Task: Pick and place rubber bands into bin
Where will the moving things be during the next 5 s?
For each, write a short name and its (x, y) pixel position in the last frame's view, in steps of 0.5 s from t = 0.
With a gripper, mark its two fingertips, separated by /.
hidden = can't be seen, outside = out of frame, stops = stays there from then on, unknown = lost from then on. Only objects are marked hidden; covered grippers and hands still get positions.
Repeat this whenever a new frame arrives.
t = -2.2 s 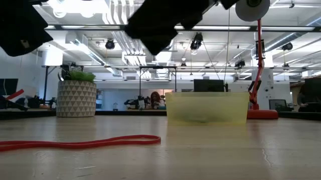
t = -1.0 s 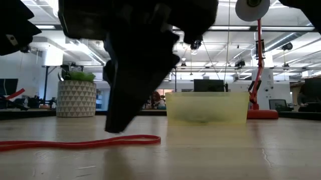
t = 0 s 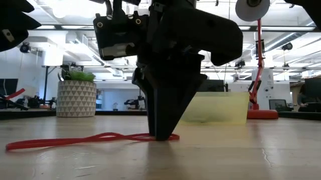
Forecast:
red rubber band: (93, 141) (102, 140) (112, 140) (114, 139) (114, 139) (114, 139) (114, 139) (114, 139) (114, 139) (115, 139) (119, 140)
robot's left gripper: (37, 24)/(31, 10) (38, 25)/(32, 11) (40, 26)/(35, 13) (41, 25)/(36, 12) (41, 26)/(36, 13) (41, 28)/(36, 15) (42, 29)/(37, 17) stops
robot's right gripper: (167, 149)/(161, 145) (188, 150)/(184, 147) (189, 147)/(189, 147) (172, 95)/(172, 95) (162, 73)/(162, 73) (125, 78)/(121, 87) (112, 94)/(112, 102) (95, 105)/(99, 109) (123, 144)/(123, 141) (147, 170)/(143, 163) (159, 177)/(155, 171)

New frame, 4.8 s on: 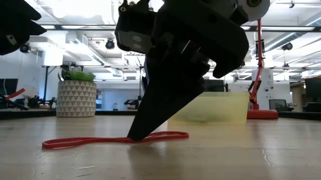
red rubber band: (115, 139) (125, 140) (134, 138) (152, 121) (161, 60) (171, 57) (192, 93) (200, 112) (201, 117) stops
robot's left gripper: (44, 30)/(39, 18) (44, 30)/(39, 18) (44, 30)/(39, 18) (44, 30)/(39, 18) (44, 28)/(39, 16) (47, 26)/(43, 14) (47, 27)/(43, 14) (55, 28)/(51, 18) (70, 15)/(67, 5) outside (113, 21)/(115, 17)
robot's right gripper: (153, 172)/(150, 167) outside outside (188, 133)/(188, 133) (160, 29)/(160, 29) (176, 43)/(176, 43) (191, 81)/(191, 81) (192, 84)/(194, 84) (177, 37)/(180, 42) outside outside

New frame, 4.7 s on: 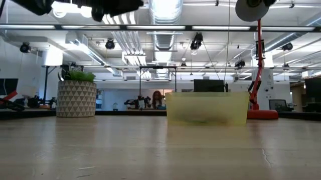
robot's left gripper: (139, 4)/(142, 1) (98, 17)/(98, 12) (81, 9)/(79, 4) (78, 5)/outside (78, 6)/(75, 0) (82, 18)/(79, 12) (84, 16)/(80, 10) (87, 26)/(84, 21) (81, 33)/(77, 28) (80, 41)/(76, 36) (81, 47)/(77, 42)
robot's right gripper: outside outside outside outside/(254, 9) (260, 17)/(253, 25) (255, 30)/(250, 37) (253, 32)/(248, 39) (253, 32)/(248, 40) (253, 38)/(249, 45) (253, 44)/(249, 51) (252, 53)/(248, 59)

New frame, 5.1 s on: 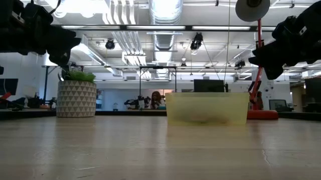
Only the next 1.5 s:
robot's left gripper: (82, 48)/(77, 44) (82, 54)/(78, 50) (82, 58)/(78, 54) (82, 59)/(78, 55)

